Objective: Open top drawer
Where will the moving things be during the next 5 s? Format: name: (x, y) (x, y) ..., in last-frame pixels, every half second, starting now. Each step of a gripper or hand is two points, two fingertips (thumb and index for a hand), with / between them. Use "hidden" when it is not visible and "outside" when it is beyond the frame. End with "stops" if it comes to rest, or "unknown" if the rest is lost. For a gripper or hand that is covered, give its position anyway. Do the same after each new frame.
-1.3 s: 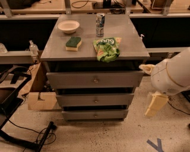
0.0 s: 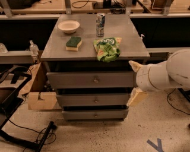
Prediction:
robot gripper with yellow fingers: (129, 62)/(128, 105) (127, 66)/(129, 107) (125, 71)/(129, 108) (125, 73)/(131, 108) (127, 70)/(133, 103) (128, 67)/(133, 99) (127, 66)/(132, 97) (127, 66)/(131, 95) (126, 66)/(131, 94) (126, 69)/(128, 89) (126, 71)/(126, 85)

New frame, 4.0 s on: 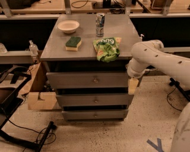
grey wooden drawer with knob: (95, 75) (95, 75) (95, 76) (95, 77) (95, 78) (95, 79) (95, 80) stops
robot gripper with yellow fingers: (126, 66)/(131, 94) (126, 69)/(128, 89) (126, 71)/(126, 85) (126, 73)/(126, 83) (126, 75)/(127, 83) (126, 77)/(127, 84) (127, 80)/(128, 86) (127, 82)/(128, 87) (127, 82)/(128, 87) (125, 88)/(126, 91) (120, 100)/(121, 104)

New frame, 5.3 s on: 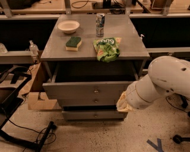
grey wooden drawer with knob: (96, 81) (96, 81) (96, 81) (96, 81) (96, 81) (96, 82) (96, 84) (96, 85) (96, 88) (96, 92) (96, 92)
robot gripper with yellow fingers: (117, 106)/(118, 110) (118, 96)/(120, 100) (121, 85)/(123, 89) (124, 78)/(125, 81) (125, 75)/(126, 78) (124, 78)/(125, 81) (123, 81)/(124, 84) (122, 85)/(123, 89) (122, 92)/(123, 95) (121, 98)/(122, 102) (120, 98)/(122, 102)
human hand: outside outside outside outside outside outside (167, 48)/(166, 45) (164, 47)/(161, 45) outside outside outside

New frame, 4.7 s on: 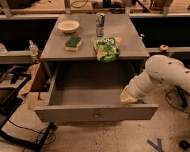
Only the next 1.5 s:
robot gripper with yellow fingers: (120, 98)/(122, 102) (120, 98)/(121, 102) (120, 99)/(121, 103) (120, 87)/(122, 109)

